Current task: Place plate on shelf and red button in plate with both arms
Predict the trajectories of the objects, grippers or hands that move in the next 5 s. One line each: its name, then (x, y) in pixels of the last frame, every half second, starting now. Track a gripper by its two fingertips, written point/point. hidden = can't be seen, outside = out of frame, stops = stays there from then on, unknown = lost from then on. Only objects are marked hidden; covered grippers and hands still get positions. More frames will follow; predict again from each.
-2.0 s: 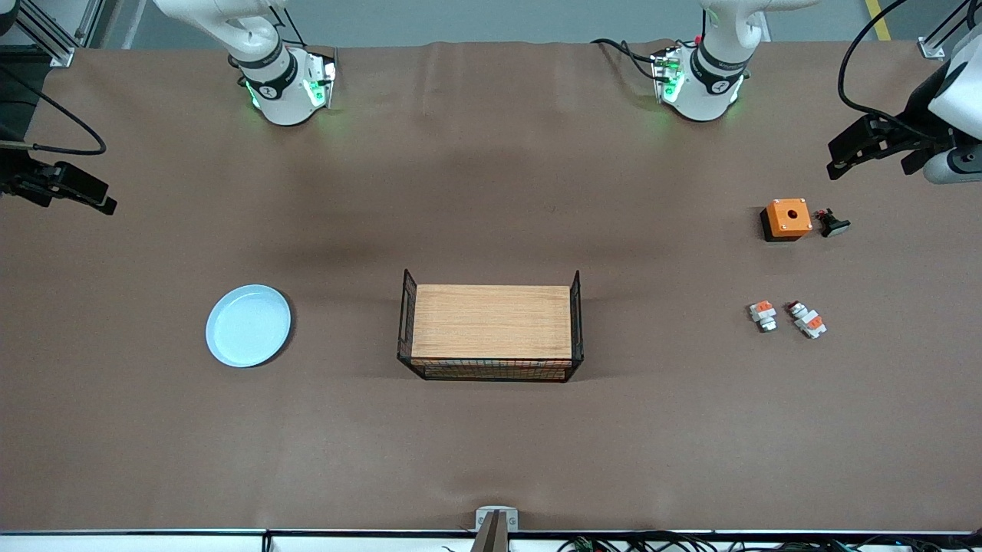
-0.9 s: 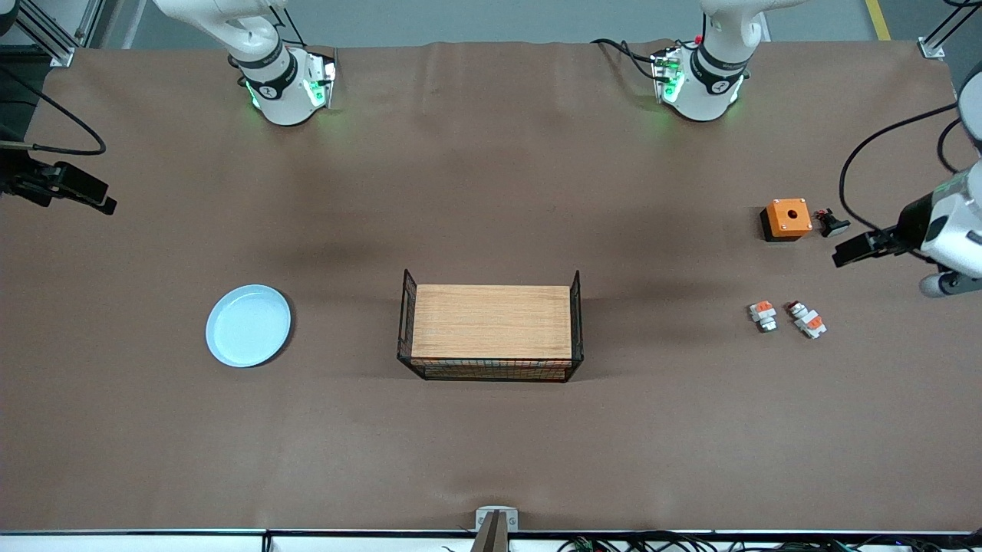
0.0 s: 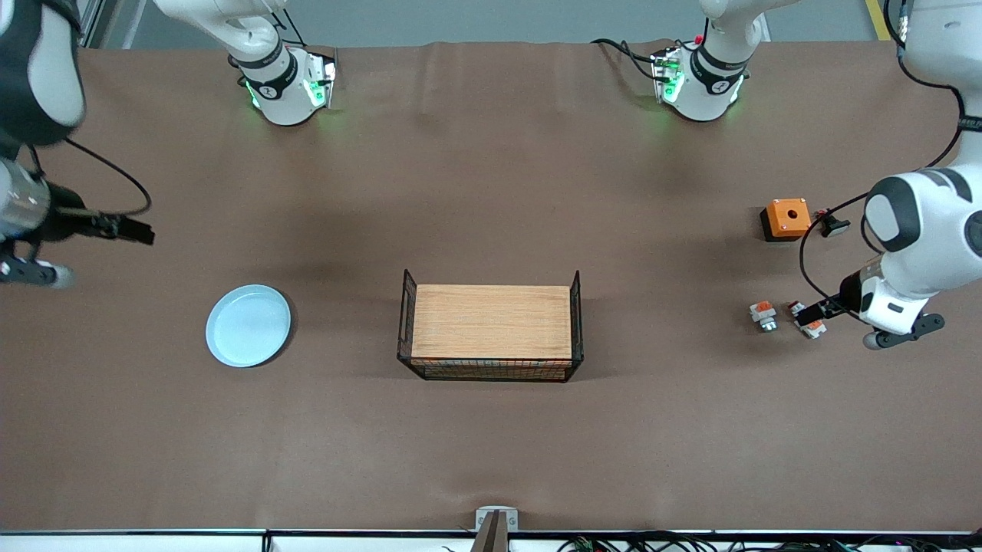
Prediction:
light blue plate: (249, 325) (249, 325) (249, 325) (249, 325) (249, 325) (249, 325) (250, 325) (252, 325) (246, 321) (250, 271) (302, 227)
red button with white-orange body: (807, 319) (807, 319) (807, 319) (807, 319) (806, 320) (812, 319) (833, 316) (832, 301) (836, 284) (846, 270) (840, 265)
robot's left gripper: (802, 321)/(839, 307) (796, 329)/(827, 312) (796, 331)/(825, 315) (796, 330)/(824, 315) (794, 329)/(818, 316) (799, 328)/(812, 320) (823, 323)/(840, 317) (820, 308)/(839, 303) (823, 291)/(842, 283) (832, 276)/(852, 268) (833, 272)/(853, 263)
robot's right gripper: (93, 228)/(148, 236) (124, 294)/(173, 300) (160, 308)/(203, 313) (192, 310)/(229, 316) (189, 315)/(222, 318) (201, 317)/(225, 320) (211, 319)/(218, 320) (213, 321)/(214, 321) (202, 319)/(203, 319) (194, 268)/(195, 269) (247, 189)/(248, 189)

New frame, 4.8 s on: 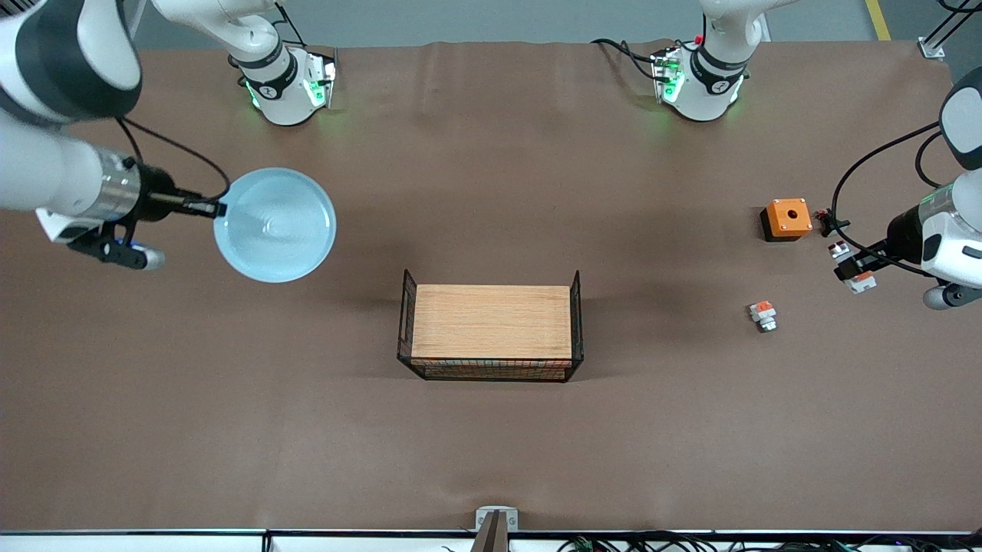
light blue plate: (275, 225) (364, 231) (454, 236) (475, 262) (488, 287) (490, 301) (491, 309) stops
red button with white-orange body: (852, 267) (812, 262) (773, 258) (709, 268) (647, 281) (600, 290) (557, 295) (534, 299) (513, 301) (501, 301) (499, 301)
robot's left gripper: (839, 275)/(859, 266) (810, 269)/(831, 259) (759, 265)/(779, 255) (708, 268)/(727, 257) (636, 292)/(652, 278) (599, 299)/(612, 283) (555, 309)/(566, 292) (530, 310)/(539, 293) (510, 312)/(519, 295) (496, 311)/(506, 296) (492, 320)/(512, 290)
robot's right gripper: (223, 209)/(224, 210) (343, 157)/(345, 158) (435, 184)/(436, 186) (474, 216)/(475, 218) (479, 237)/(479, 239) (482, 254)/(482, 255) (481, 261)/(482, 267) (473, 244)/(481, 281) (429, 215)/(450, 260) (325, 174)/(366, 212) (226, 158)/(272, 179)

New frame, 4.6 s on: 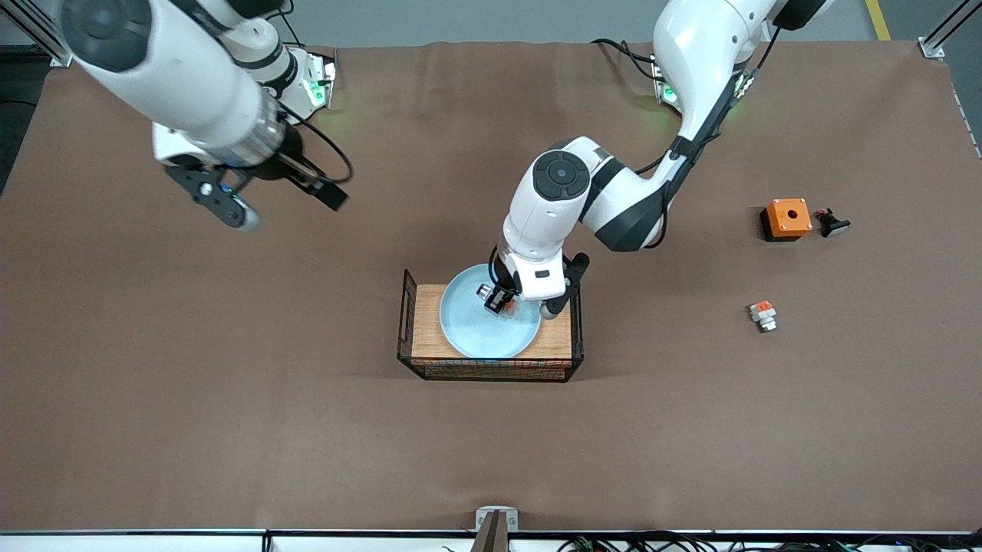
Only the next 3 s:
robot's left gripper: (494, 311)/(504, 295) (498, 322)/(521, 286) (599, 311)/(629, 269) (746, 259)/(795, 225) (856, 217)/(921, 196) (850, 175)/(919, 165) (840, 155)/(907, 148)
robot's right gripper: (293, 167)/(337, 200) (205, 157)/(253, 175) (126, 169)/(177, 178) (72, 179)/(131, 187) (68, 191)/(129, 200) (79, 195)/(140, 204) (69, 211)/(131, 220)

